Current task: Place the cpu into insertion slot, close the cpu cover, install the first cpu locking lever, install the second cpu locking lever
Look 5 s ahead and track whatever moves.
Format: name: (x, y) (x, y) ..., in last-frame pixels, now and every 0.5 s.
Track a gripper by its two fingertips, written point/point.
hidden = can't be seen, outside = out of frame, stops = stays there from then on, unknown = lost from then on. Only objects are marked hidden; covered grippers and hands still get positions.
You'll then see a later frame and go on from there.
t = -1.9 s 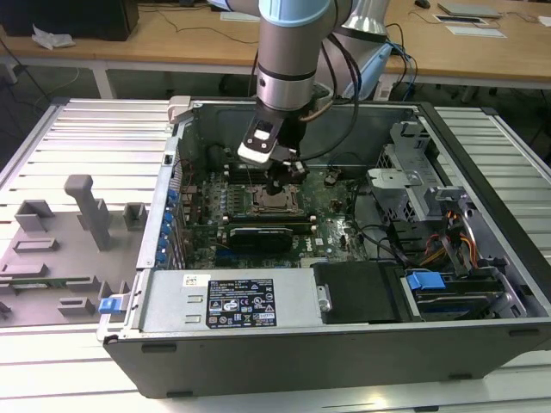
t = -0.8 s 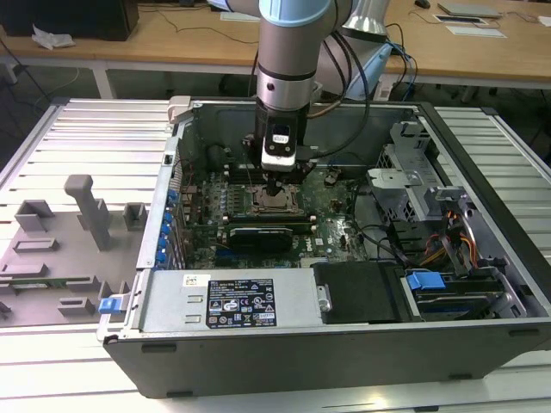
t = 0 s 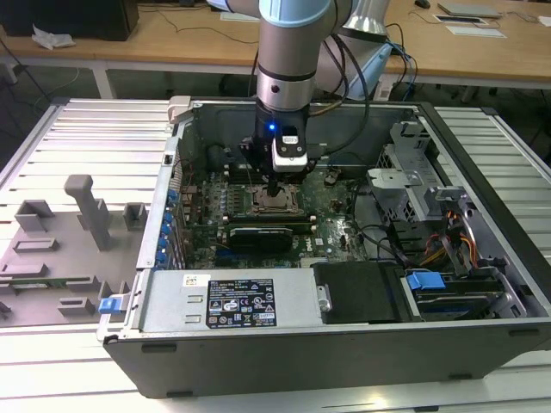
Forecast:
gripper: (274, 193)/(274, 193) (274, 194)/(274, 193) (274, 194)/(274, 194) (274, 194)/(274, 194) (274, 194)/(274, 194) (274, 194)/(274, 194) (268, 195)/(268, 195) (261, 196)/(261, 196) stops

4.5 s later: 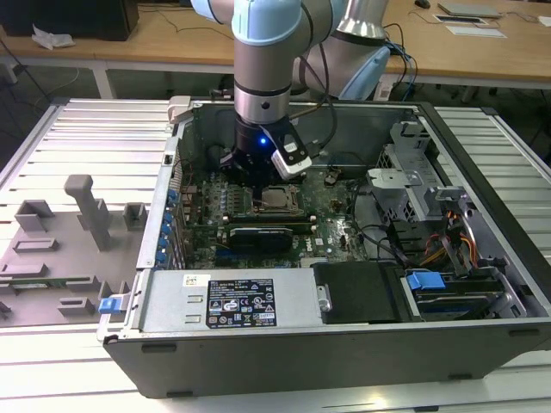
gripper: (258, 200)/(257, 200) (260, 200)/(260, 200) (261, 200)/(261, 200) (261, 196)/(261, 196) (268, 196)/(268, 196) (277, 196)/(277, 196) (278, 191)/(277, 191) (278, 187)/(278, 187) stops

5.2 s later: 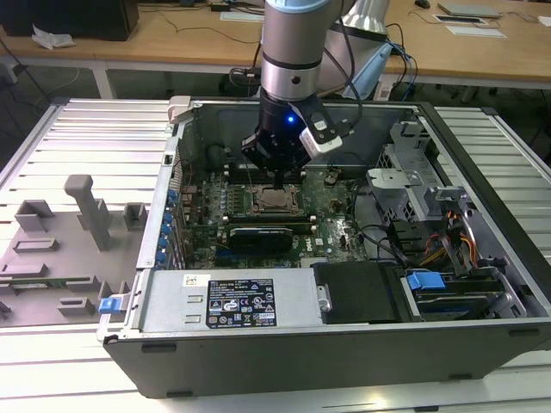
gripper: (278, 186)/(278, 186) (274, 186)/(274, 186) (264, 186)/(263, 186) (258, 182)/(258, 182) (259, 176)/(258, 176) (254, 176)/(254, 176) (246, 175)/(246, 175) (240, 172)/(240, 172) (235, 168)/(235, 168) (235, 163)/(234, 163) (237, 164)/(237, 164)

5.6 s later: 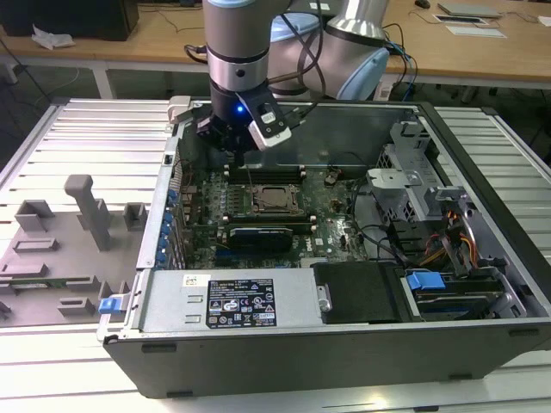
thin metal CPU locking lever: (250, 175) (257, 176) (263, 177) (270, 178) stops
gripper: (240, 163)/(240, 163) (255, 164)/(255, 164) (262, 164)/(262, 164) (268, 164)/(267, 164) (278, 164)/(278, 164) (278, 164)/(278, 164) (278, 168)/(278, 168) (278, 171)/(278, 171) stops

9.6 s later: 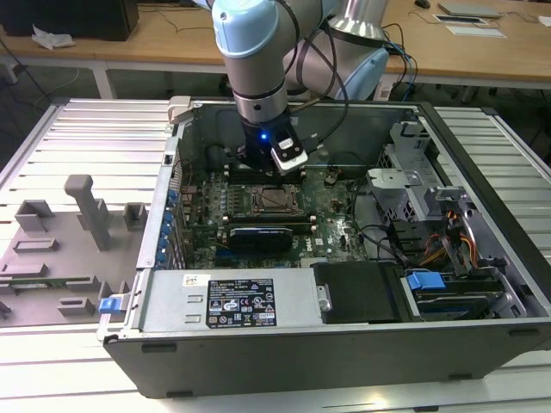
gripper: (279, 181)/(279, 182) (279, 179)/(279, 179) (280, 180)/(279, 180) (279, 184)/(279, 184) (279, 186)/(279, 186) (275, 187)/(275, 187) (275, 188)/(274, 188) (275, 193)/(275, 193) (275, 195)/(275, 195) (275, 191)/(275, 191) (276, 185)/(276, 185)

